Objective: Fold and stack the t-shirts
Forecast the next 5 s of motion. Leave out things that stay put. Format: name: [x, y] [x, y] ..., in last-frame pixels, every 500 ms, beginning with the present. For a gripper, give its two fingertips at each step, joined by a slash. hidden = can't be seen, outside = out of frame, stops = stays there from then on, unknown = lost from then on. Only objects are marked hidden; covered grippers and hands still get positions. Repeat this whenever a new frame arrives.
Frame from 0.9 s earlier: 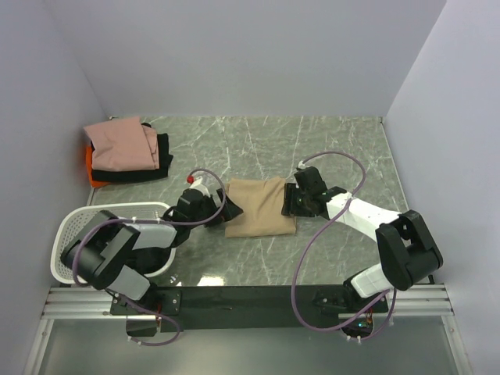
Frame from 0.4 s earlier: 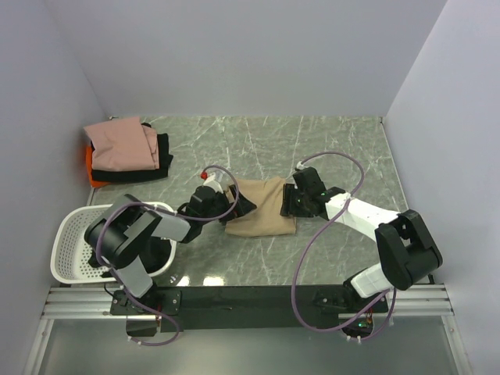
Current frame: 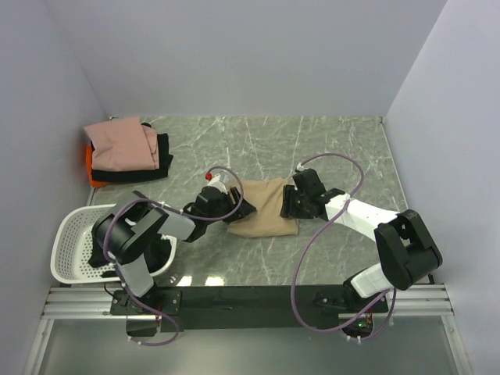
folded tan t-shirt: [262, 208] [259, 202] [225, 179] [183, 150] [145, 130] [132, 138] [128, 142] [124, 143] stops
robot's left gripper: [245, 212]/[256, 209] [242, 204]/[242, 204] [207, 175]/[207, 175] [171, 141]/[172, 140] [133, 114]/[134, 114] [113, 138]/[114, 138] [96, 149]/[105, 146] [73, 131]/[101, 119] [121, 127]/[153, 115] [190, 171]/[219, 167] [194, 171]/[222, 168]
robot's right gripper: [281, 214]/[295, 215] [282, 212]/[296, 213] [277, 184]/[293, 184] [276, 181]/[291, 181] [275, 178]/[289, 179] [276, 177]/[289, 177] [277, 177]/[290, 177] [277, 178]/[291, 178] [280, 176]/[294, 175] [293, 170]/[309, 170] [299, 172]/[316, 174]

